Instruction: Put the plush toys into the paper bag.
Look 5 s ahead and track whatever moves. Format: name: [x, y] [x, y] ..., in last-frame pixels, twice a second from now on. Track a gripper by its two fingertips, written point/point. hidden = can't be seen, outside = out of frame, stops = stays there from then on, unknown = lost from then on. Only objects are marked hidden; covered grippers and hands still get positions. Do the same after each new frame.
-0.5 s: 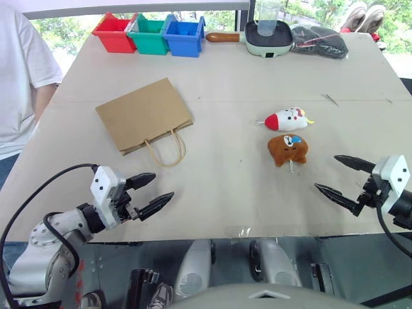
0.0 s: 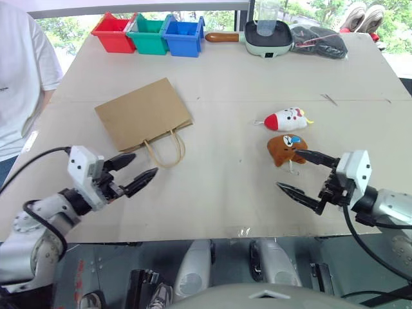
brown paper bag: [145, 117] [157, 123] [169, 128] [187, 138] [185, 135] [183, 131] [182, 129] [184, 129] [183, 128] [191, 131] [188, 134]
brown bear plush toy: [288, 149] [287, 149] [286, 149] [285, 149] [284, 149] [283, 149] [282, 149] [283, 149] [283, 149] [252, 111] hidden
left gripper: [136, 155]/[158, 169] [158, 145]/[173, 155] [180, 136]/[188, 142] [204, 131]/[206, 133] [182, 96]/[184, 99] [159, 61]/[161, 64] [158, 55]/[161, 58] [177, 80]/[180, 82] [183, 80]/[185, 82] [189, 81]/[191, 84] [198, 81]/[200, 84]
right gripper: [294, 151]/[276, 183] [273, 152]/[261, 174] [251, 153]/[245, 165] [223, 152]/[221, 156] [210, 141]/[206, 149] [198, 130]/[190, 141] [208, 123]/[196, 139] [247, 117]/[227, 141] [283, 138]/[277, 150] [257, 102]/[252, 109] [205, 126]/[201, 134]

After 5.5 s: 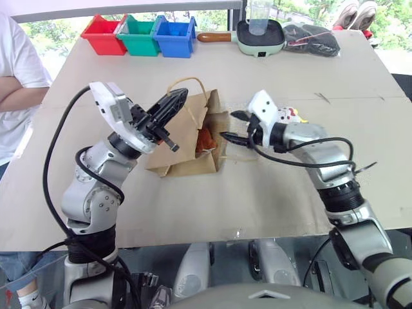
brown paper bag: [190, 136] [190, 135] [191, 135] [191, 135] [191, 133] [190, 131] [189, 131] [187, 129] [207, 126] [221, 124] [217, 121]
brown bear plush toy: [202, 140] [201, 139] [203, 137] hidden [204, 136] [196, 135] [192, 134] [189, 132] [222, 121] [232, 126] [230, 123]
white and red plush toy: [281, 119] [276, 117] [257, 109] hidden [220, 132] [216, 138] [215, 137] [208, 132] [207, 119] [220, 123] [214, 118]
left gripper: [186, 88]/[188, 91] [186, 83]/[188, 85] [190, 80]/[192, 83] [215, 87]/[217, 89] [184, 89]/[186, 91] [164, 85]/[166, 88] [151, 88]/[153, 90] [149, 86]/[151, 88] [158, 73]/[160, 75] [156, 93]/[174, 105] [171, 124]/[188, 141]
right gripper: [230, 113]/[220, 134] [275, 111]/[269, 125] [261, 108]/[255, 115] [198, 126]/[196, 135] [230, 122]/[227, 149] [256, 138]/[243, 160] [238, 154]/[233, 156] [236, 108]/[234, 109] [234, 53]/[232, 56] [273, 102]/[263, 117] [263, 139]/[258, 148]

